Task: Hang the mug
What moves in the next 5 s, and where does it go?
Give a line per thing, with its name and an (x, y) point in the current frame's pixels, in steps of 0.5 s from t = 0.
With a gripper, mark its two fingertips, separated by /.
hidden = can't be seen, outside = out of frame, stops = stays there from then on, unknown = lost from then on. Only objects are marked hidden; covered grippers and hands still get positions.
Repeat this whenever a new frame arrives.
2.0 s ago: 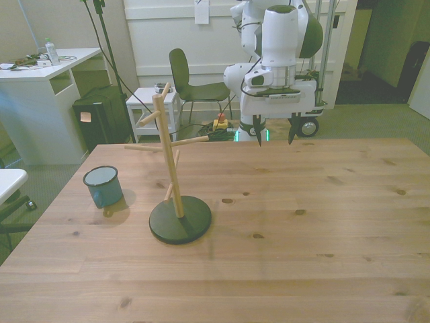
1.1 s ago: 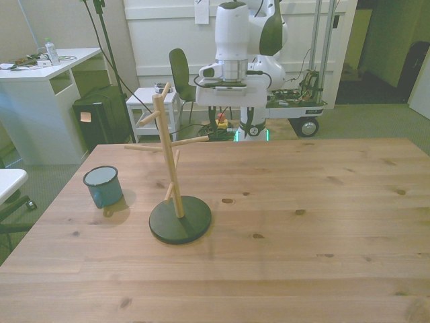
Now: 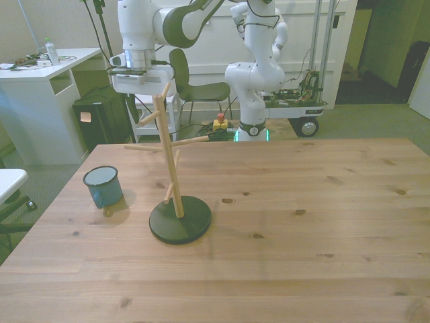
gripper: (142, 121)/(164, 124) (134, 124)/(155, 127) (113, 123)/(133, 126) (92, 130)/(111, 135) (79, 135)/(98, 139) (73, 143)/(92, 148) (78, 152)/(96, 157) (79, 161)/(97, 167) (78, 166)/(96, 172) (82, 172)/(100, 179) (83, 173)/(101, 180)

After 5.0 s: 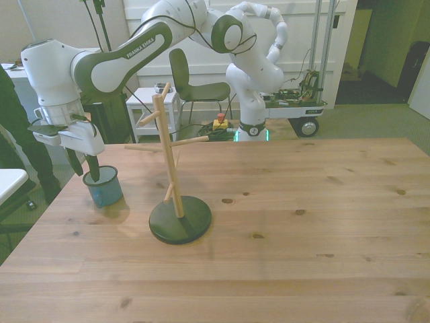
blue mug: (103, 187) (101, 186) (99, 185) (99, 185) (98, 177) (104, 160) (110, 143) (106, 133) (104, 126) (113, 131) (126, 135)
gripper: (83, 173)/(101, 180) (86, 174)/(96, 177) (89, 175)/(92, 176) (91, 176)/(92, 176) (91, 166)/(91, 166) (99, 145)/(99, 145) (102, 131)/(102, 131) (94, 116)/(95, 116) (95, 112)/(96, 112) (104, 115)/(105, 115) (119, 118)/(119, 118)

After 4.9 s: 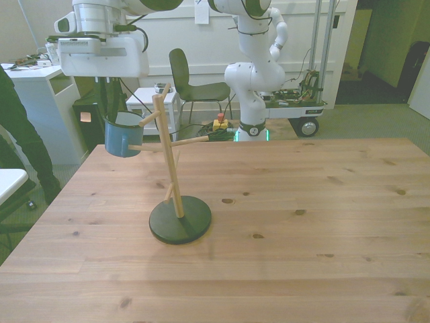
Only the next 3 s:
blue mug: (124, 135) (133, 137) (143, 139) (148, 155) (149, 167) (149, 171) (149, 171)
gripper: (116, 119)/(116, 119) (128, 122)/(129, 122) (138, 123)/(138, 123) (135, 121)/(142, 121) (125, 113)/(144, 115) (105, 99)/(130, 101) (141, 111)/(165, 112)

